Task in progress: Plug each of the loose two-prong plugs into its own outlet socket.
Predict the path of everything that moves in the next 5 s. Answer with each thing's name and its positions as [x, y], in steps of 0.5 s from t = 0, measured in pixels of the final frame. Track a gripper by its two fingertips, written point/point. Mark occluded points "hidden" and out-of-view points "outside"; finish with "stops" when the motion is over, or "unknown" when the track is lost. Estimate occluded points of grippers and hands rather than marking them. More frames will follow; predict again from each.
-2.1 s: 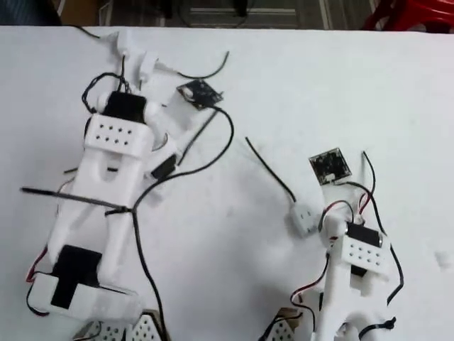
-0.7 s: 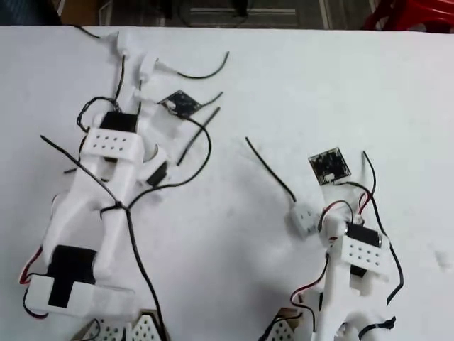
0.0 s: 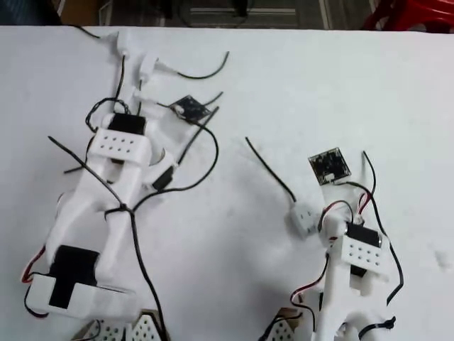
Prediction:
white plug with black cord: [142, 205] [142, 205] [143, 209] [143, 212] [142, 211] [142, 210] [142, 210] hidden hidden hidden [214, 212]
left gripper: [152, 176]/[160, 184] [147, 183]/[154, 190] [141, 184]/[147, 190] [139, 190]/[150, 200] [142, 200]/[159, 214] [144, 201]/[154, 210] [148, 202]/[155, 208] [162, 198]/[169, 204] [190, 192]/[199, 199] [219, 186]/[228, 194] [242, 181]/[252, 191]
right gripper: [332, 238]/[340, 239] [330, 238]/[338, 239] [330, 238]/[338, 239] [330, 238]/[338, 239] [330, 238]/[338, 239] [330, 238]/[338, 239] [330, 238]/[338, 239] [325, 235]/[333, 236] [301, 221]/[309, 220] [277, 206]/[284, 204] [255, 189]/[261, 185]

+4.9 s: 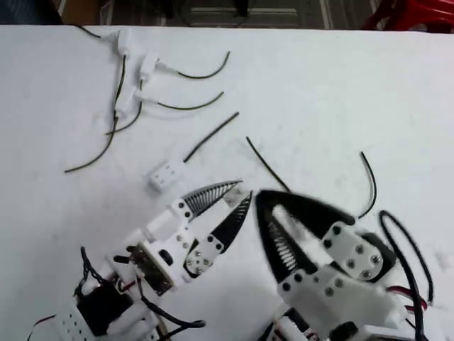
white plug with black cord: [214, 212] [214, 213] [214, 213] [214, 213] [208, 206] [193, 188] [178, 169] [175, 148] hidden hidden hidden
left gripper: [242, 181]/[252, 190] [242, 182]/[252, 191] [242, 182]/[253, 192] [242, 182]/[252, 191] [233, 175]/[243, 184] [212, 159]/[221, 166] [190, 143]/[199, 147] [180, 134]/[191, 138] [165, 134]/[175, 138] [160, 149]/[168, 153] [163, 161]/[170, 164]
right gripper: [258, 195]/[264, 191] [243, 166]/[249, 162] [250, 143]/[256, 139] [255, 141]/[260, 138] [236, 151]/[242, 147] [260, 150]/[266, 146] [283, 148]/[290, 144] [299, 199]/[307, 197] [303, 220]/[312, 218] stops

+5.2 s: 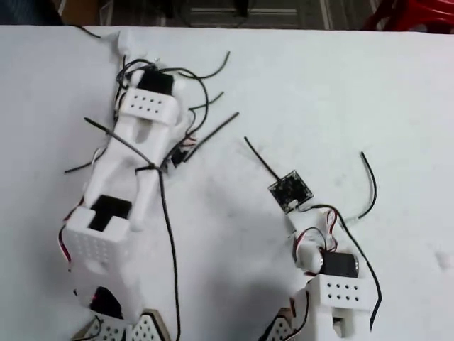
white socket with black cord: [187, 158] [187, 158] [187, 158] [187, 158] [190, 159] [193, 159] [193, 159] [192, 159] [192, 158] [196, 160] [197, 161]
left gripper: [165, 163]/[172, 167] [155, 163]/[162, 168] [158, 166]/[165, 171] [161, 169]/[168, 174] [157, 169]/[164, 173] [152, 166]/[159, 170] [152, 164]/[159, 168] [152, 166]/[159, 169] [153, 169]/[160, 173] [157, 160]/[166, 163] [158, 161]/[175, 168]

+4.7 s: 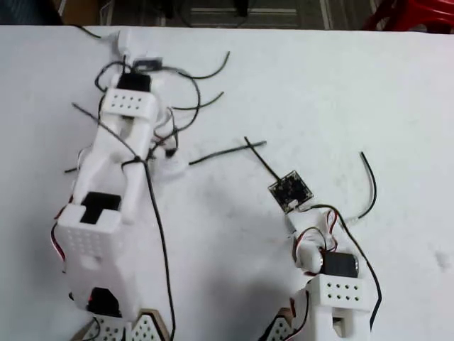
white socket with black cord: [197, 161] [197, 161] [196, 155] [192, 129] [181, 105] [158, 85] [153, 91] [174, 112] [190, 129] stops
white plug with black cord: hidden hidden [140, 160] [131, 133] [123, 120] [113, 128] [119, 136] [129, 153] [137, 166] stops
white socket with black cord: [291, 197] [291, 197] [291, 197] [291, 197] [291, 197] [291, 197] [291, 197] [289, 196] [288, 196] [286, 195] [281, 187]
left gripper: [158, 156]/[169, 157] [158, 164]/[180, 175] [158, 166]/[187, 184] [159, 145]/[177, 158] [153, 127]/[165, 136] [138, 113]/[149, 121] [125, 104]/[160, 117] [117, 123]/[149, 131] [113, 150]/[142, 154] [129, 206]/[157, 208] [133, 215]/[160, 216]
right gripper: [304, 222]/[312, 220] [304, 222]/[312, 220] [304, 222]/[312, 220] [304, 222]/[312, 220] [304, 222]/[312, 220] [304, 222]/[312, 220] [304, 222]/[312, 220] [302, 222]/[314, 219] [299, 222]/[314, 217] [287, 227]/[308, 216] [280, 218]/[301, 208]

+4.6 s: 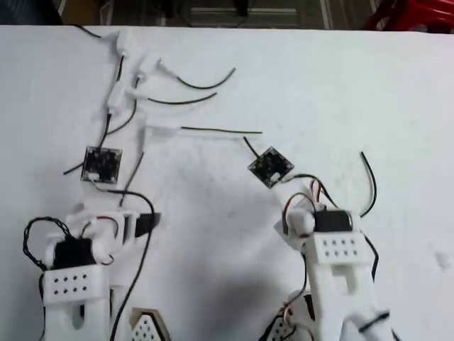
white socket with black cord: [285, 195] [279, 185] [274, 174] [252, 170] [239, 169] [236, 168] stops
white plug with black cord: [358, 204] [358, 204] [358, 204] [358, 204] [358, 204] [358, 204] [358, 204] [358, 204] [355, 203] [306, 184] [288, 191]
left gripper: [133, 217]/[160, 219] [133, 215]/[160, 215] [133, 213]/[160, 212] [133, 210]/[160, 207] [132, 207]/[160, 203] stops
right gripper: [285, 227]/[306, 216] [279, 215]/[300, 206] [273, 203]/[294, 197] [238, 176]/[263, 175] [212, 178]/[241, 176] [231, 149]/[260, 146] [329, 163]/[353, 166] [338, 203]/[360, 210] [339, 218]/[350, 225] [287, 196]/[298, 200] [270, 202]/[281, 205]

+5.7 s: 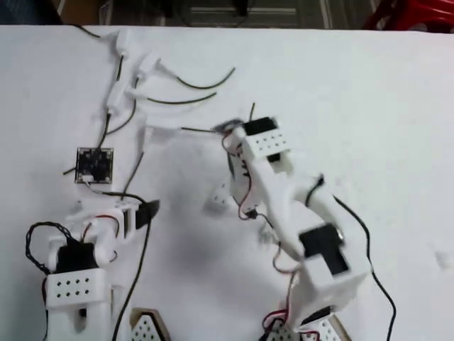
white plug with black cord: [278, 212] [275, 210] [272, 207] [267, 202] [264, 199] [262, 198] [256, 200] [247, 205] stops
left gripper: [132, 207]/[160, 203] [132, 207]/[160, 203] [132, 207]/[160, 203] [132, 207]/[160, 203] [132, 207]/[160, 203] [132, 207]/[160, 203] [127, 206]/[154, 202] [118, 205]/[145, 199] [162, 219]/[190, 229] [203, 231]/[231, 254] [231, 220]/[258, 243]
right gripper: [262, 223]/[273, 226] [259, 226]/[270, 229] [256, 229]/[267, 232] [251, 222]/[261, 226] [247, 218]/[257, 222] [245, 217]/[255, 220] [218, 218]/[232, 217] [173, 222]/[194, 213] [261, 211]/[283, 210] [336, 215]/[358, 221] [326, 245]/[348, 249]

